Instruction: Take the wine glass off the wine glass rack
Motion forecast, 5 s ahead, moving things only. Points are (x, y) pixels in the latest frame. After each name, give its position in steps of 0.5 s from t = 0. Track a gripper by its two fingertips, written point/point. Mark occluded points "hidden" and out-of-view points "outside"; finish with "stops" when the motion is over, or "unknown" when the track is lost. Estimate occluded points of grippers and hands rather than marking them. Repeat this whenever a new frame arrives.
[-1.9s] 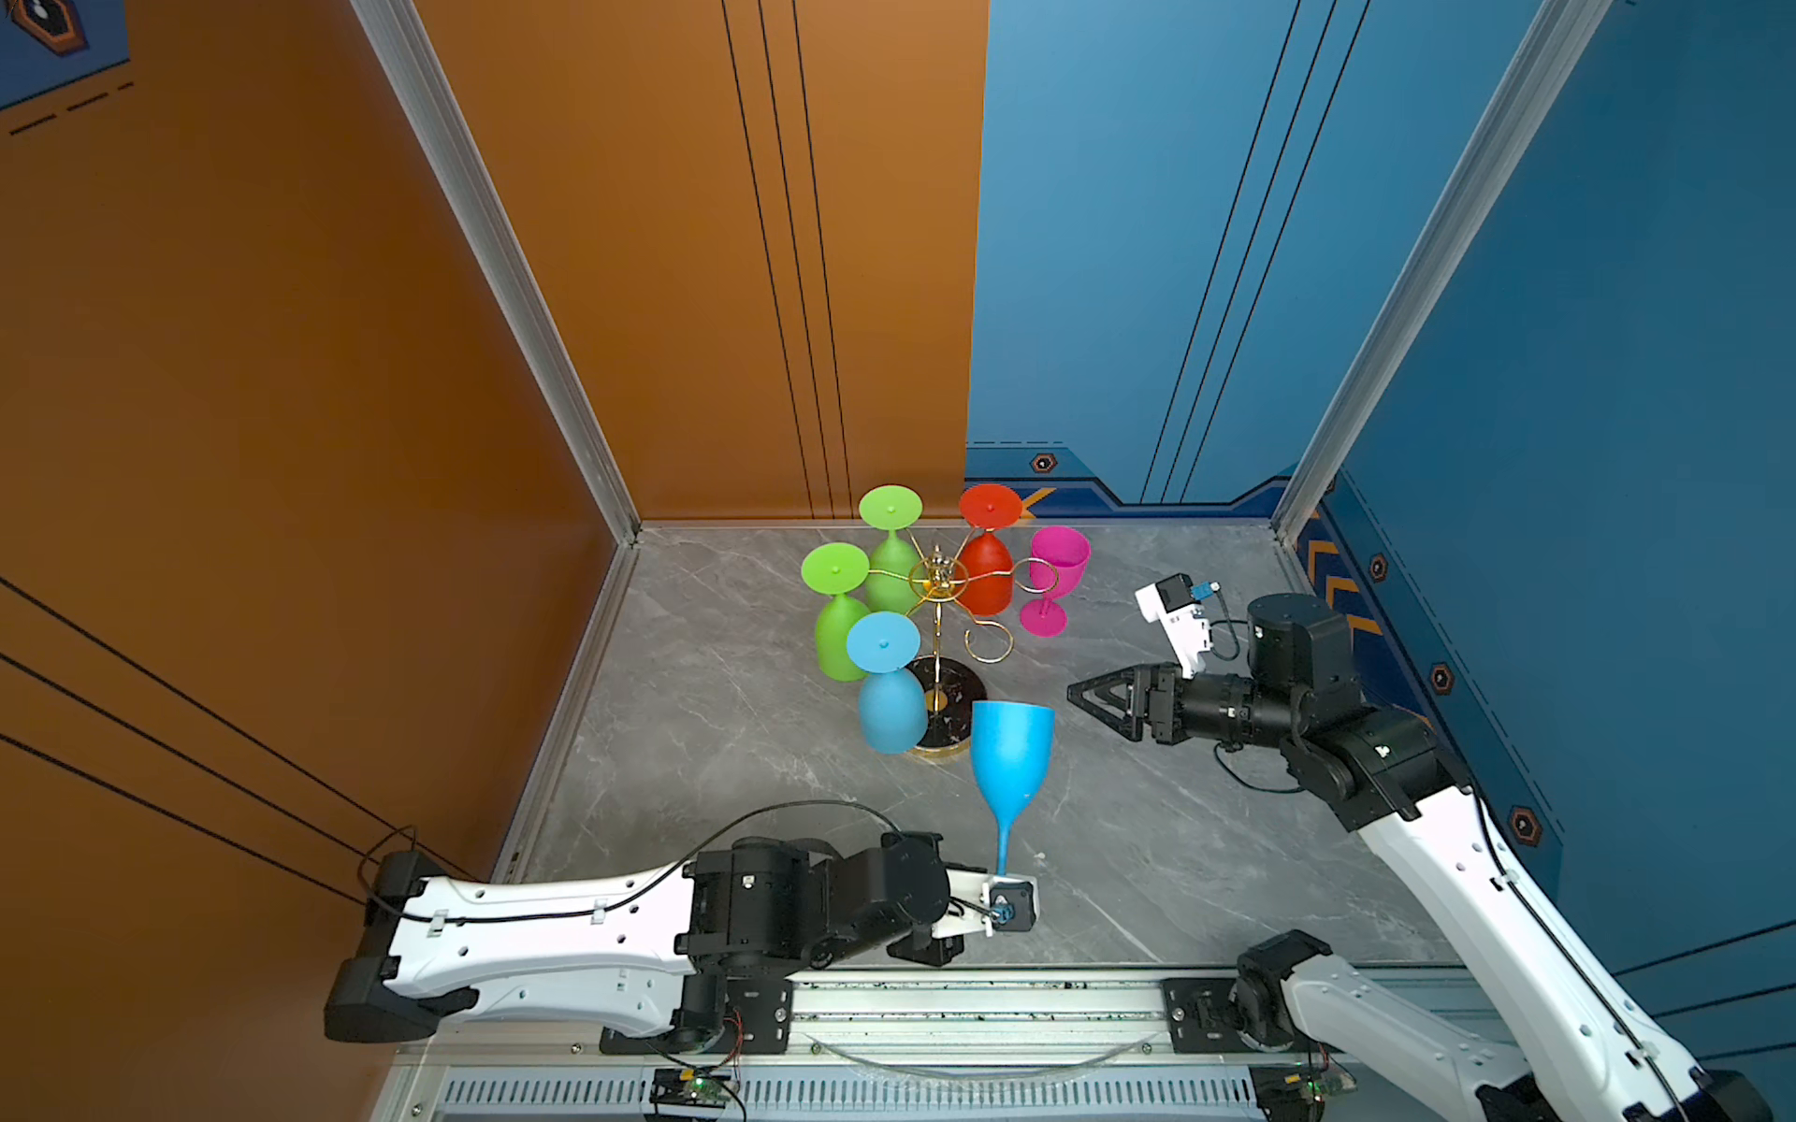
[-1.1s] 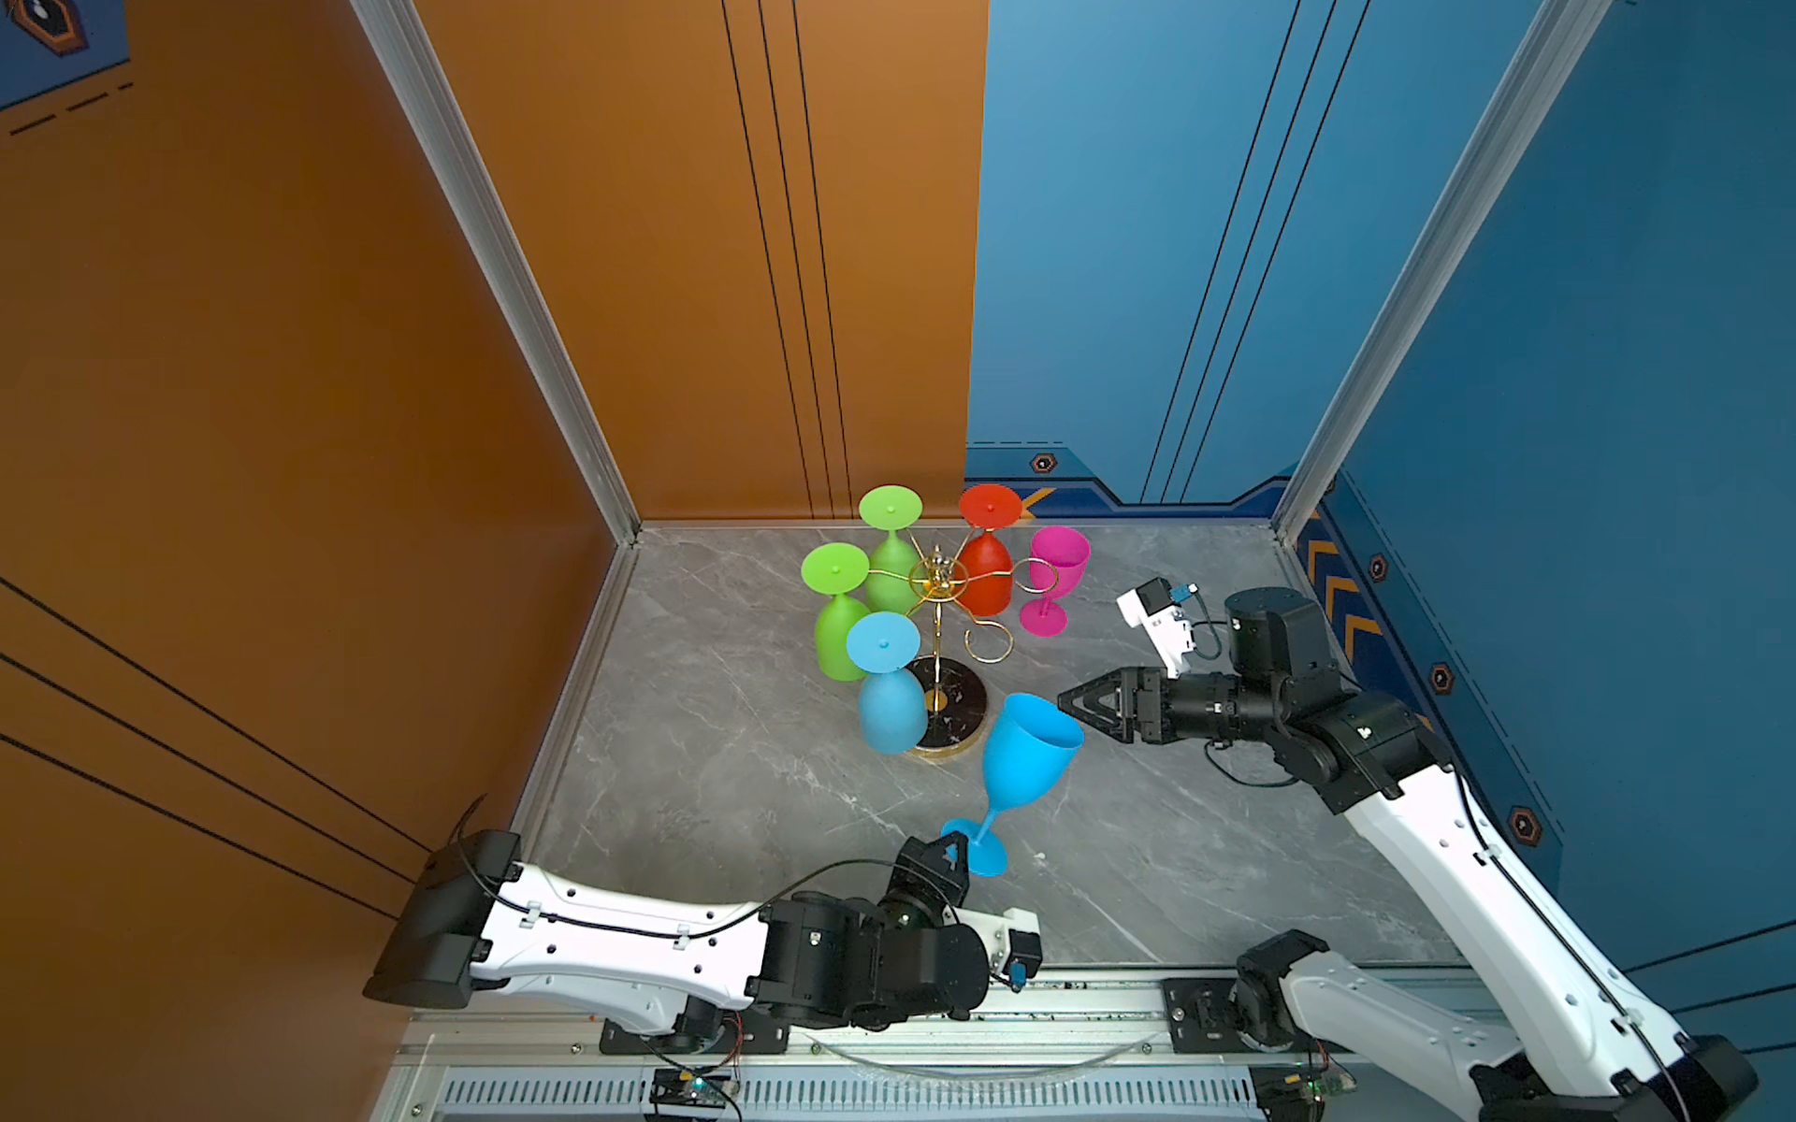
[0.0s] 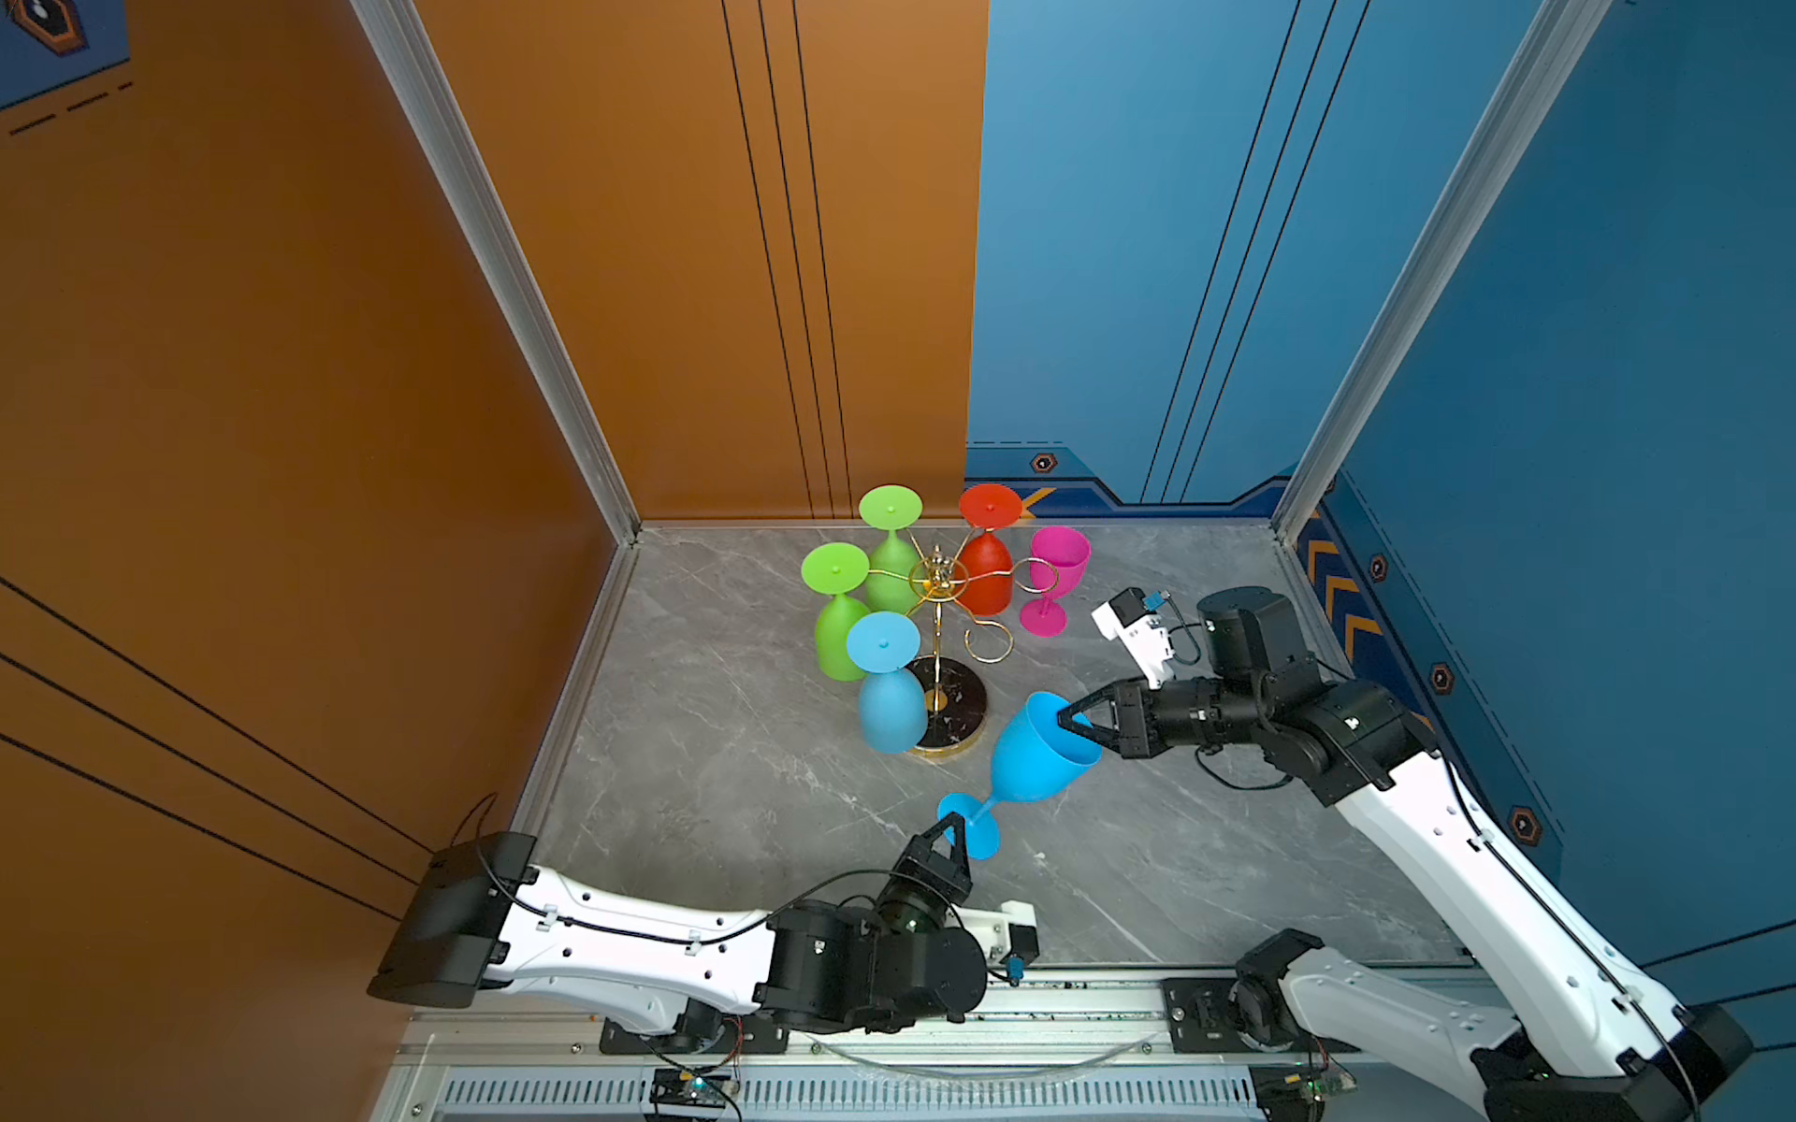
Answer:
bright blue wine glass: (1030, 763) (1046, 751) (1062, 739) (1078, 726) (1117, 693) (1147, 637) (1149, 594) (1134, 571) (1124, 567) stops
robot's left gripper: (957, 817)/(956, 818) (958, 814)/(954, 820) (955, 808)/(947, 831) (907, 772)/(929, 839) (809, 710)/(879, 768) (742, 692)/(825, 724) (712, 691)/(797, 705) (702, 684)/(787, 689) stops
robot's right gripper: (1059, 720)/(1064, 718) (1064, 724)/(1065, 724) (1076, 714)/(1077, 714) (1118, 692)/(1119, 692) (1159, 668)/(1161, 668) (1189, 611)/(1191, 611) (1196, 569)/(1198, 569) (1172, 543)/(1174, 543) (1157, 546)/(1158, 546) stops

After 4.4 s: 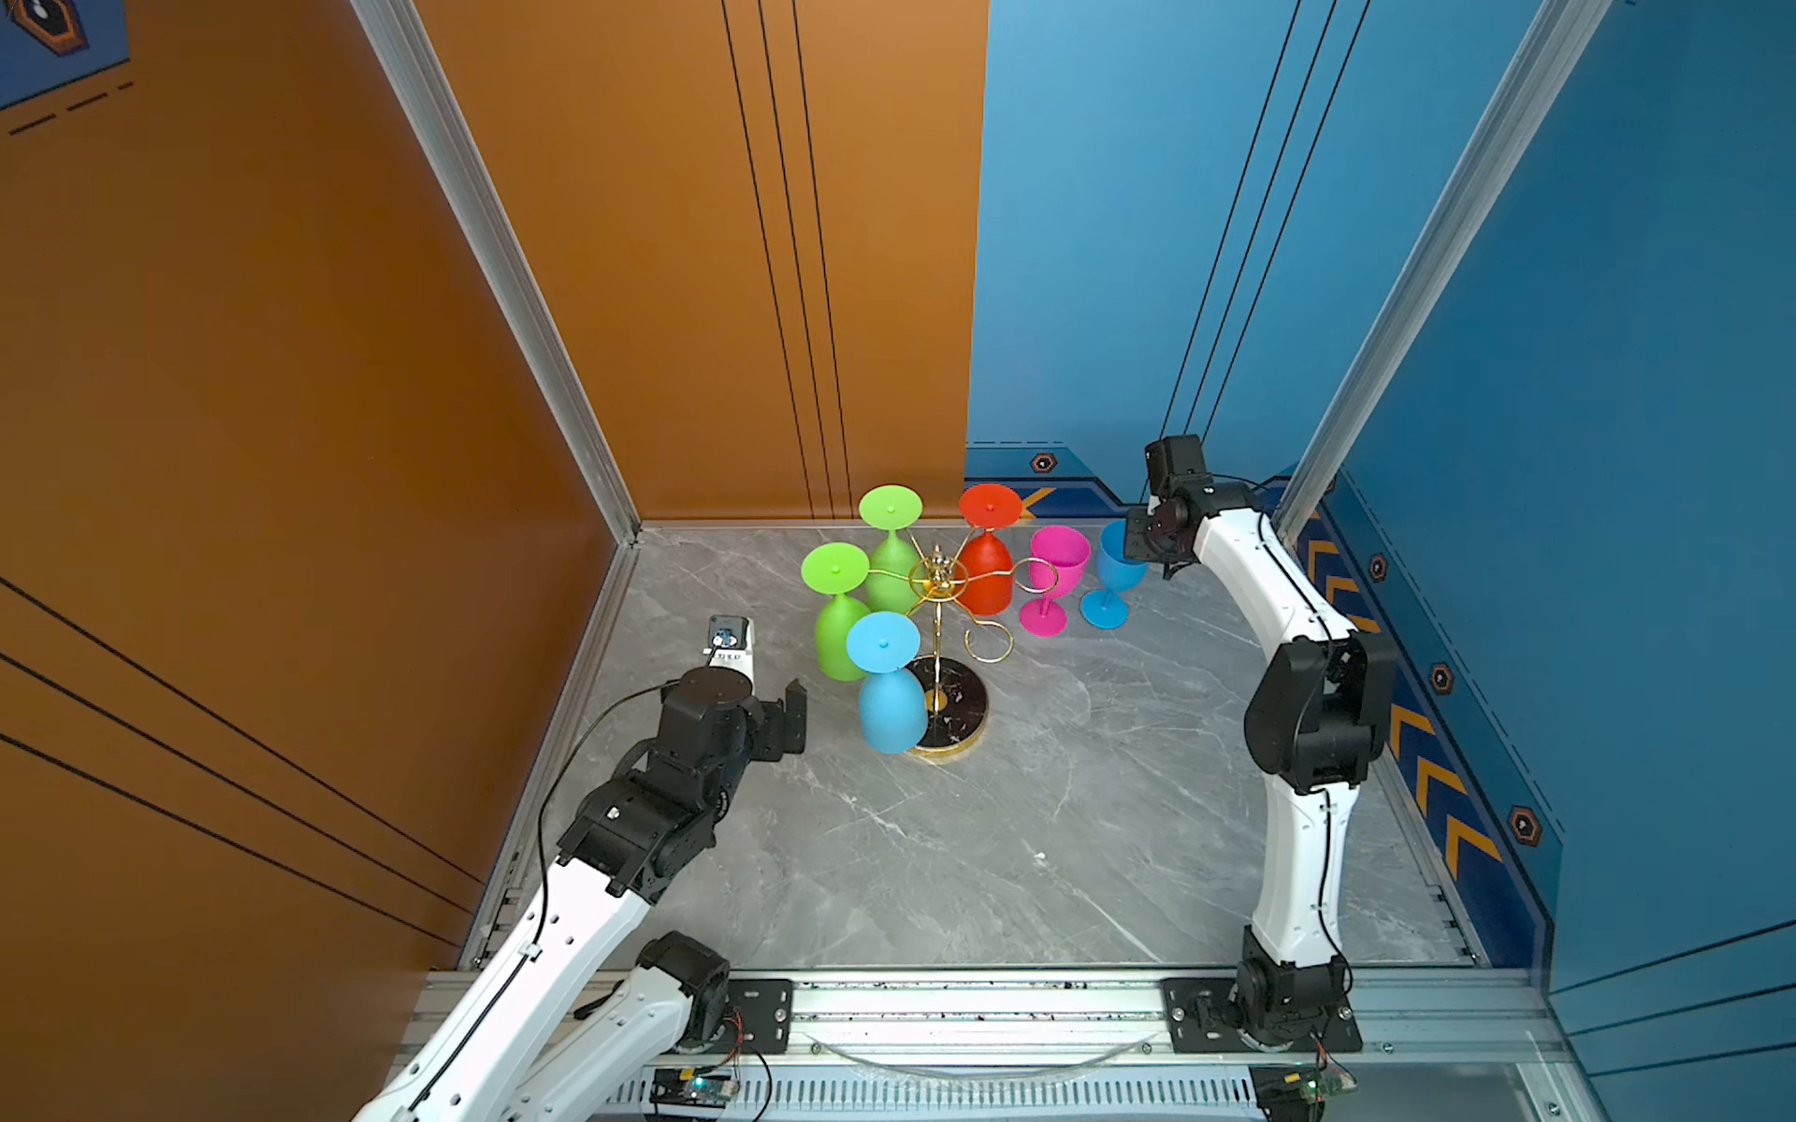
robot's left gripper: (710, 679)/(794, 684) (711, 678)/(795, 683) (711, 678)/(795, 683) (711, 678)/(795, 683) (711, 678)/(795, 683) (710, 679)/(795, 683) (687, 694)/(770, 690) (738, 689)/(811, 682) (781, 679)/(834, 664) (818, 663)/(847, 648) (835, 662)/(856, 649)
robot's right gripper: (1152, 544)/(1154, 544) (1144, 543)/(1150, 544) (1140, 545)/(1154, 546) (1131, 533)/(1174, 536) (1145, 509)/(1212, 512) (1159, 563)/(1228, 567) (1145, 645)/(1206, 647) (1124, 703)/(1180, 701) (1114, 712)/(1169, 709) stops

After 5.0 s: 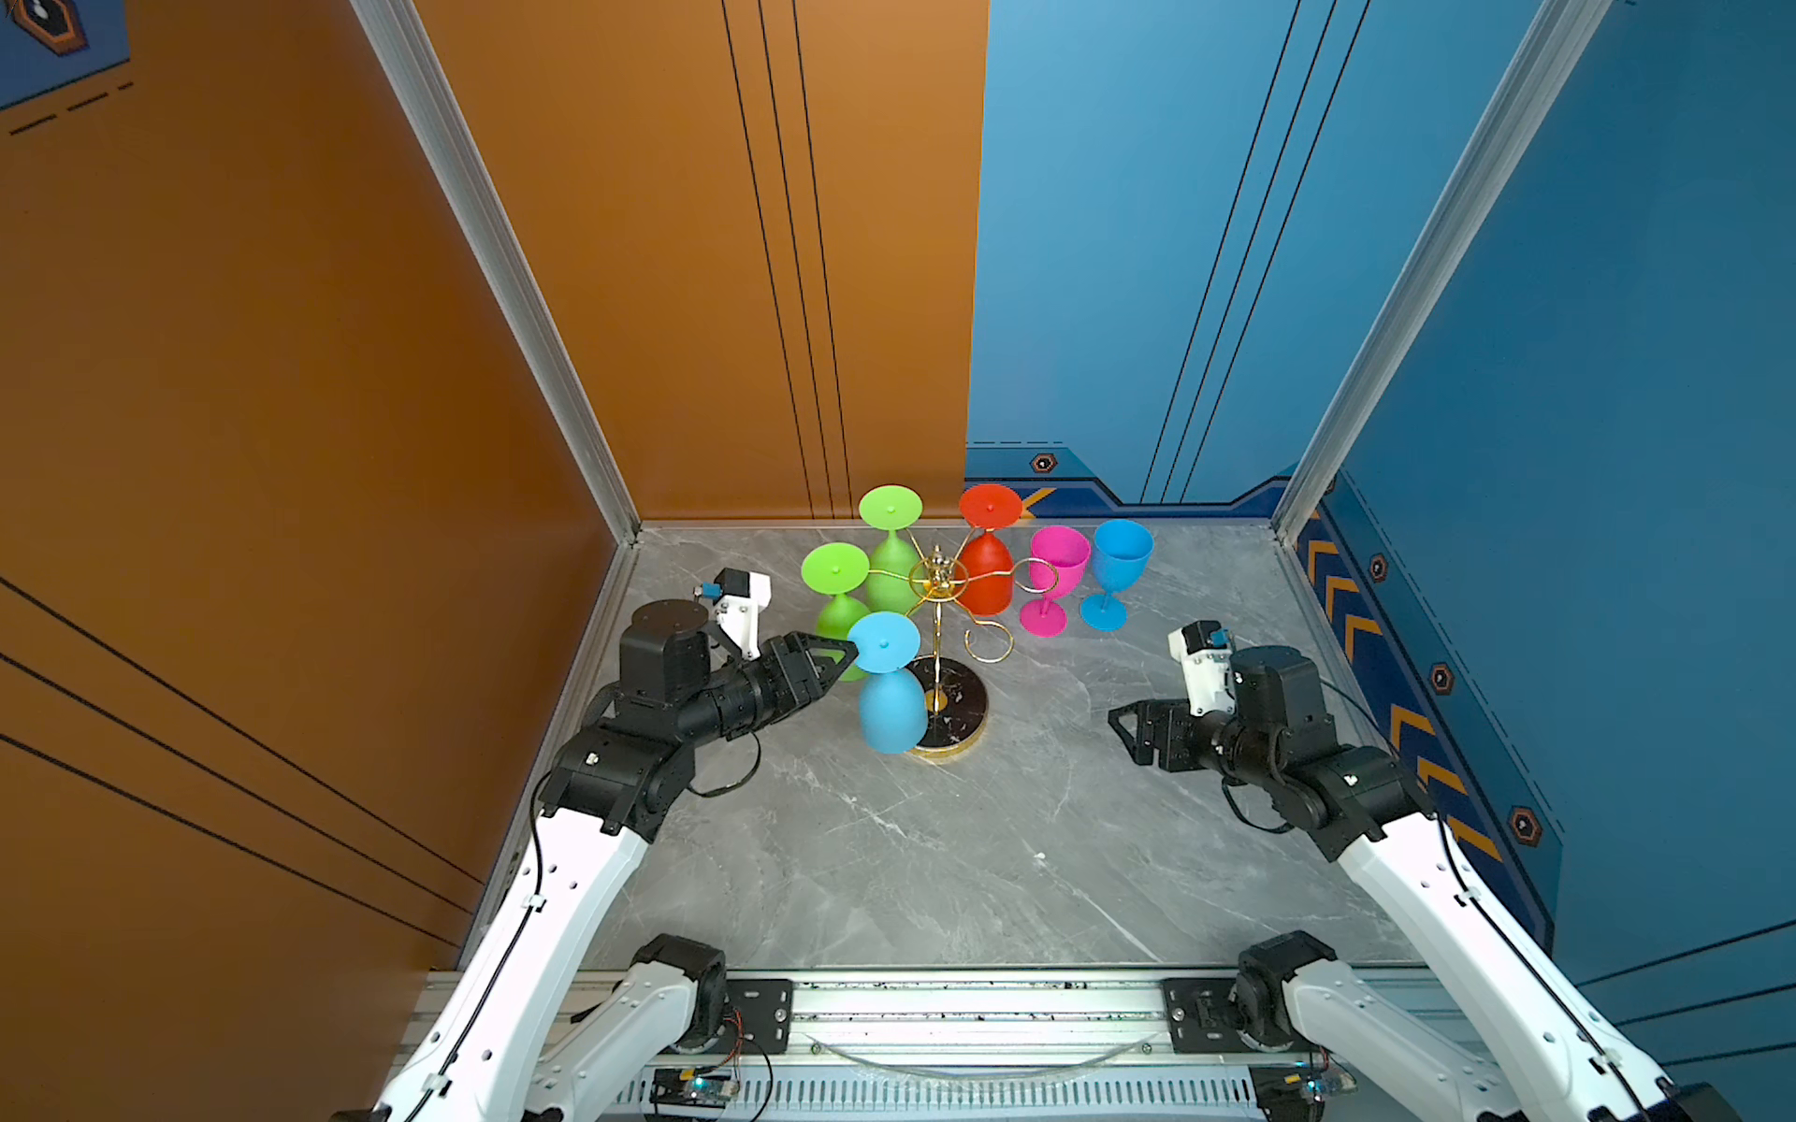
pale blue wine glass: (890, 690) (890, 690) (890, 690) (876, 676) (877, 675) (885, 668) (891, 657) (891, 650) (881, 645) (859, 645) (838, 659)
robot's left gripper: (835, 662)/(856, 649) (849, 655)/(863, 644) (855, 647)/(862, 642) (857, 638)/(860, 636) (865, 640)/(866, 638) (868, 628)/(869, 627) (871, 622)/(872, 620) (876, 604)/(876, 603) (865, 596)/(866, 595) (843, 598)/(844, 596) (808, 611)/(809, 610)

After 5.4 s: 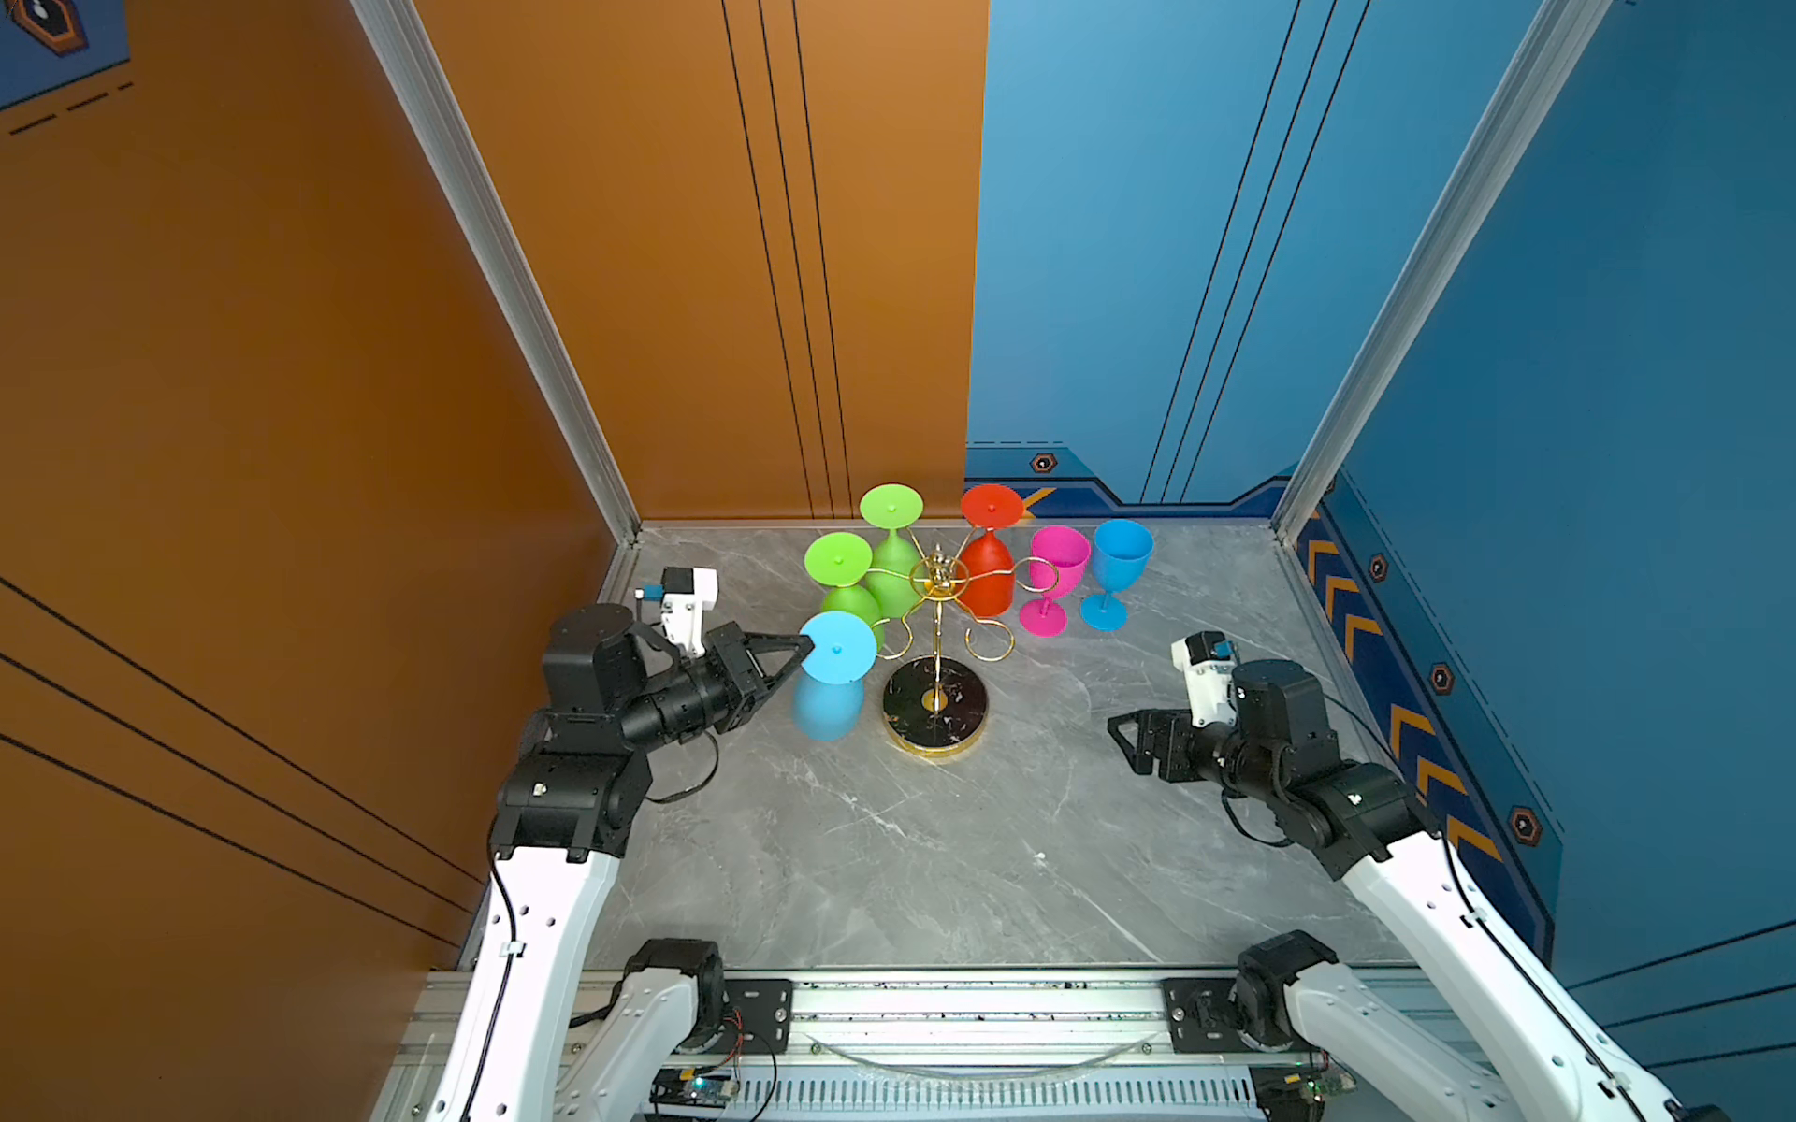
pale blue wine glass: (831, 682) (871, 714) (924, 752) (964, 772) (982, 772) (976, 762) (962, 763) (966, 768) (977, 765) (988, 761) (1000, 755)
robot's left gripper: (808, 643)/(809, 642) (838, 673)/(839, 672) (915, 723)/(916, 722) (968, 746)/(969, 747) (996, 781)/(998, 782) (983, 795)/(984, 798) (963, 833)/(964, 837) (960, 854)/(960, 857) (966, 853)/(965, 857) stops
robot's right gripper: (1110, 725)/(1164, 724) (1108, 726)/(1162, 724) (1106, 727)/(1160, 726) (1103, 731)/(1157, 730) (1099, 731)/(1154, 730) (1093, 723)/(1147, 719) (1075, 716)/(1128, 709) (1063, 718)/(1116, 709) (1059, 712)/(1111, 702) stops

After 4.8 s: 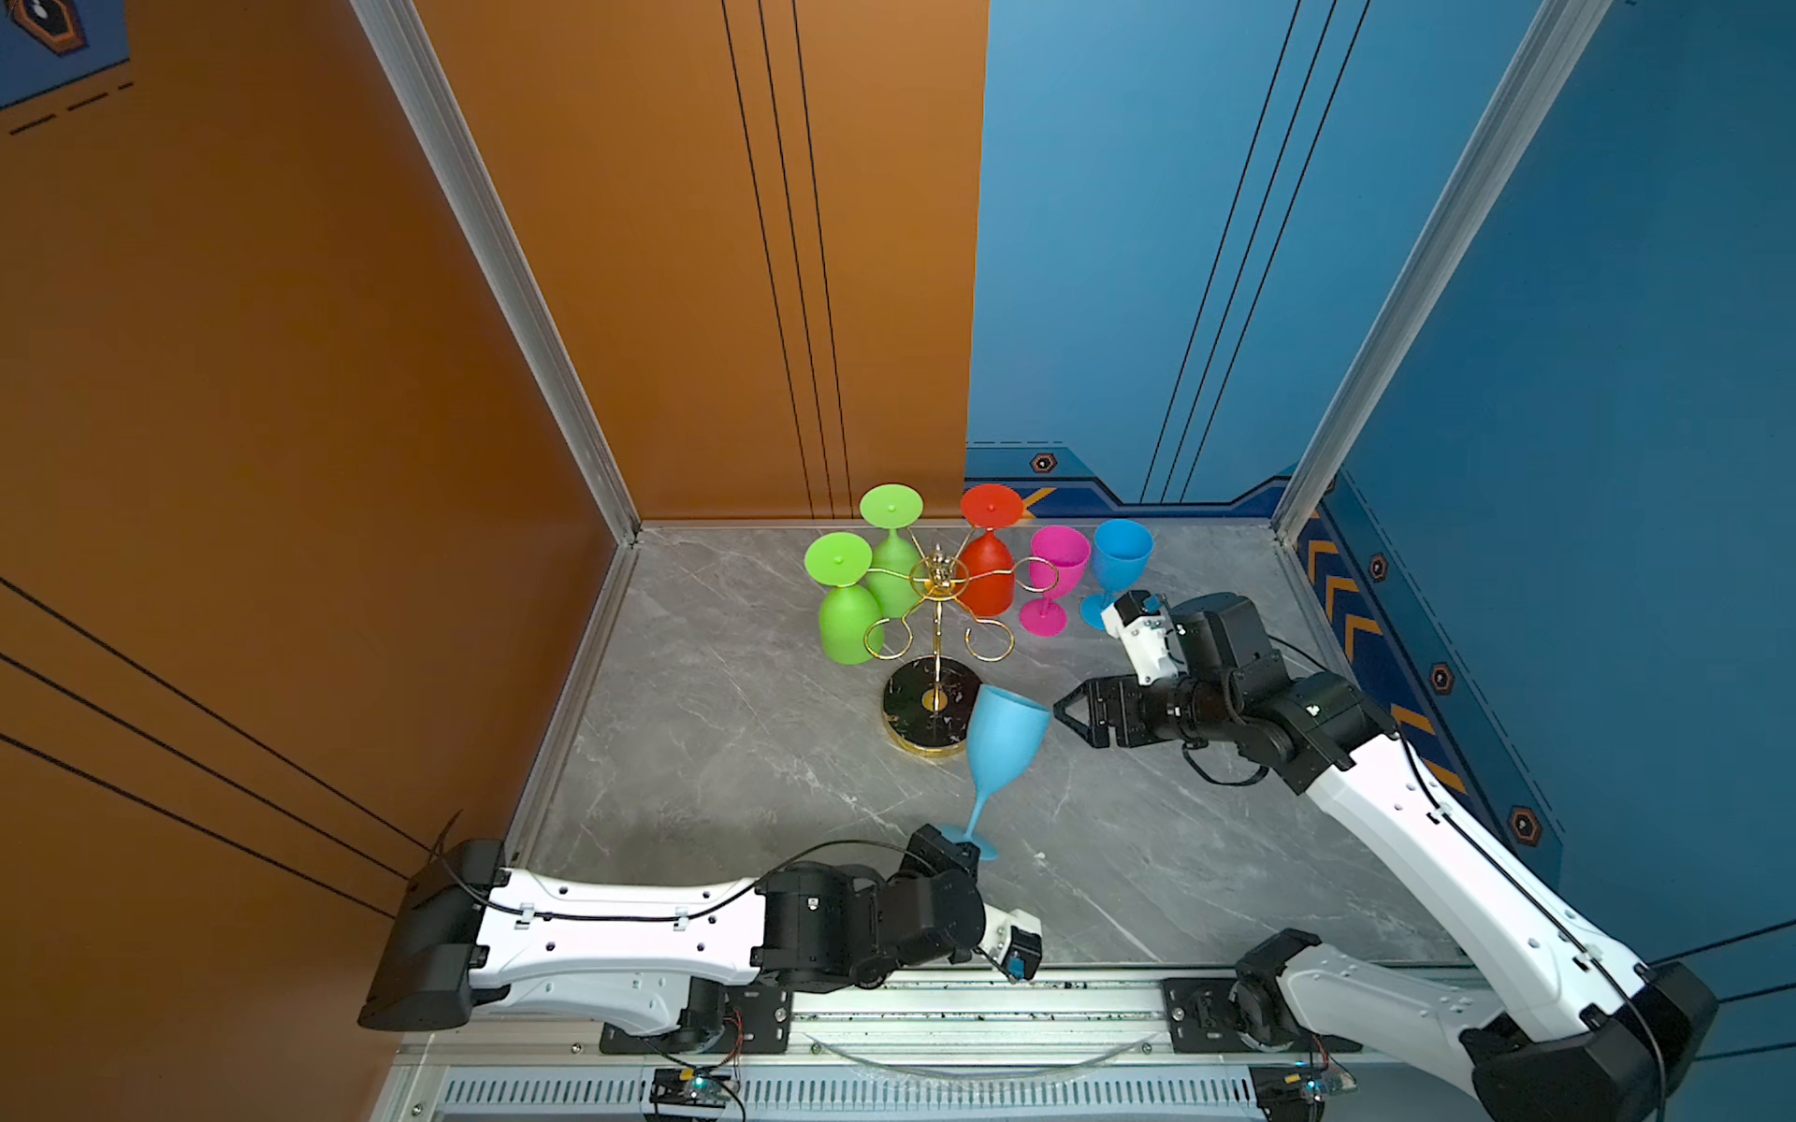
pale blue wine glass: (996, 757) (1004, 753) (1012, 748) (1020, 744) (1026, 741) (1027, 733) (1054, 714) (1083, 687) (1092, 665) (1082, 647) (1069, 628)
robot's left gripper: (974, 848)/(973, 851) (977, 840)/(976, 843) (980, 832)/(978, 833) (982, 826)/(980, 828) (980, 823)/(979, 825) (992, 814)/(978, 832) (995, 802)/(987, 846) (929, 754)/(958, 816) (855, 715)/(906, 768) (779, 699)/(850, 735) (729, 696)/(807, 712)
robot's right gripper: (1057, 710)/(1107, 704) (1055, 700)/(1099, 698) (1048, 699)/(1083, 699) (1052, 702)/(1068, 703) (1060, 700)/(1063, 701) (1066, 695)/(1067, 696) (1088, 684)/(1089, 684) (1131, 655)/(1133, 655) (1138, 636)/(1140, 636) (1122, 618)/(1124, 618) (1107, 596)/(1109, 596)

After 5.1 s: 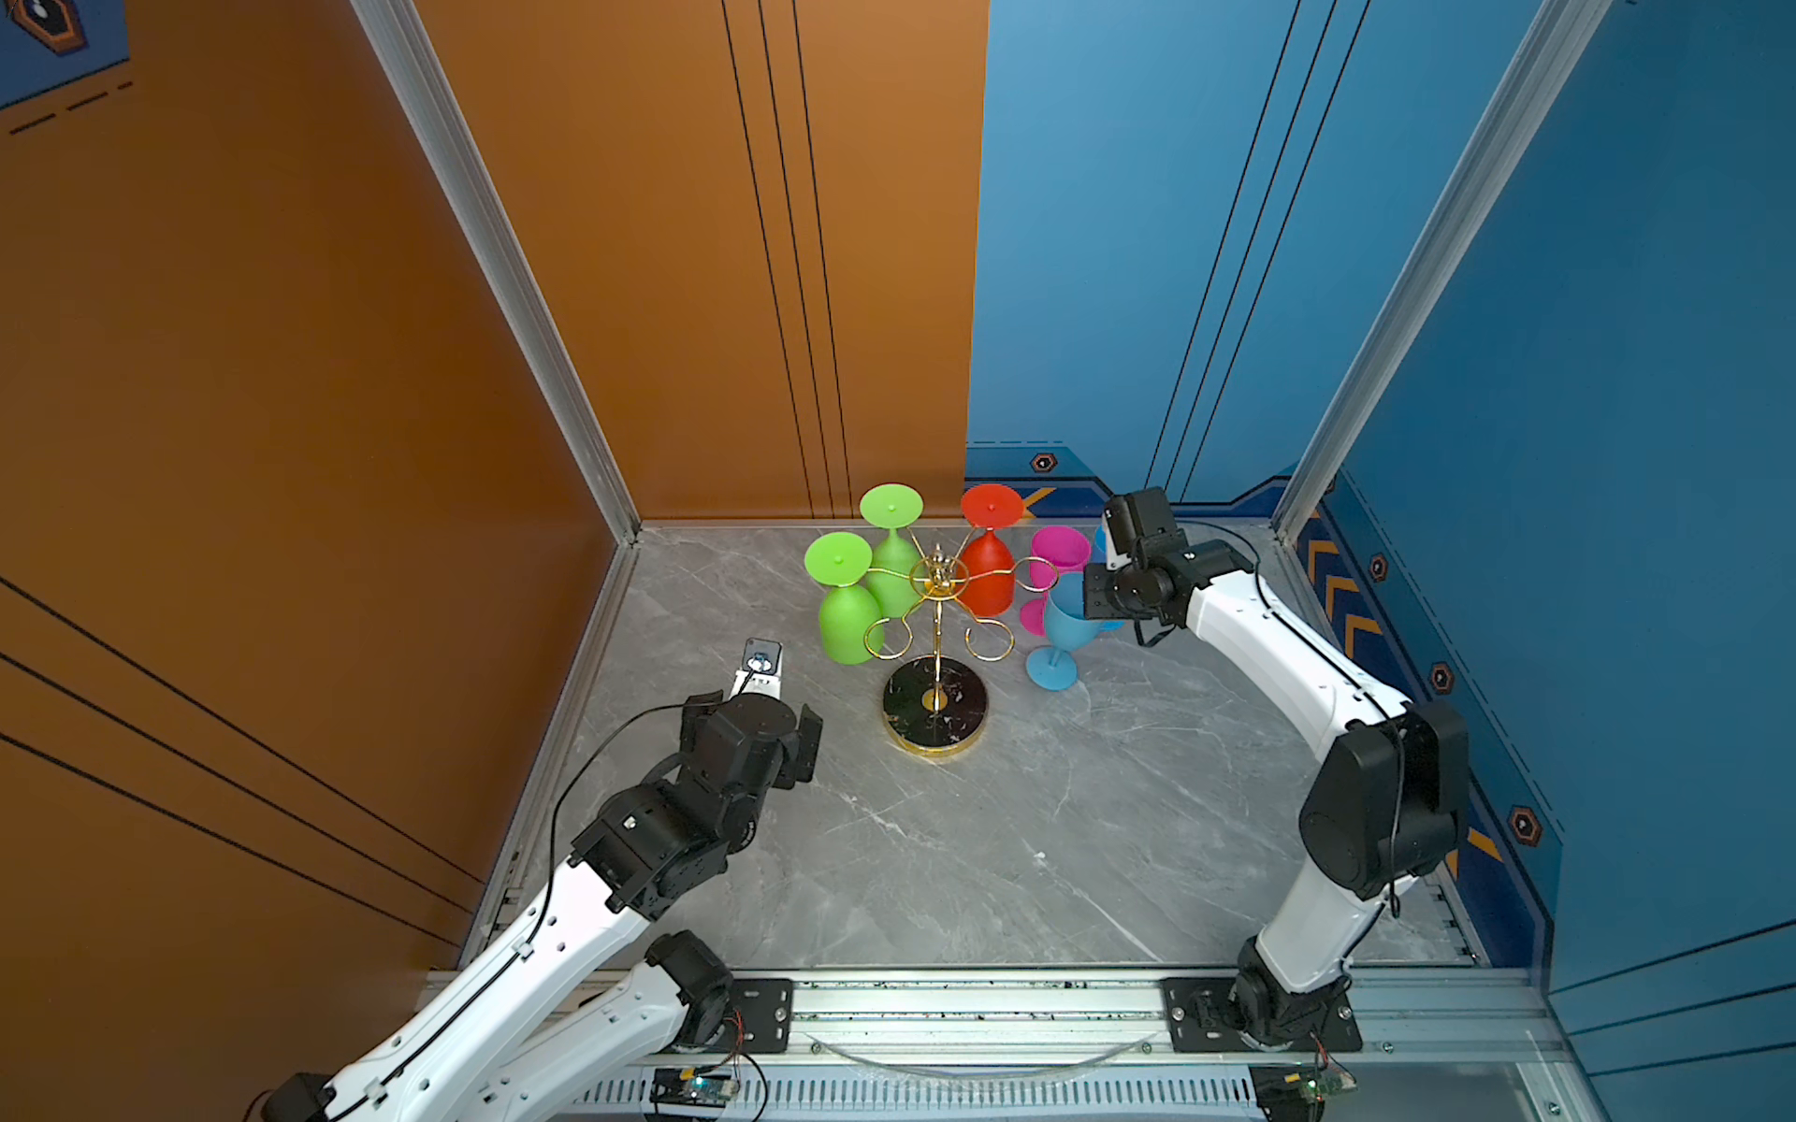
robot's left gripper: (723, 696)/(802, 710) (705, 697)/(785, 703) (696, 698)/(777, 700) (696, 698)/(777, 700) (695, 699)/(775, 700) (695, 700)/(775, 700) (695, 697)/(772, 691) (696, 670)/(766, 657) (738, 613)/(792, 597) (779, 578)/(813, 561) (802, 571)/(821, 557)
robot's right gripper: (1104, 594)/(1106, 594) (1102, 593)/(1103, 593) (1094, 592)/(1096, 592) (1088, 594)/(1100, 594) (1072, 583)/(1115, 581) (1089, 557)/(1152, 554) (1115, 621)/(1179, 617) (1123, 694)/(1185, 688) (1122, 714)/(1182, 709) stops

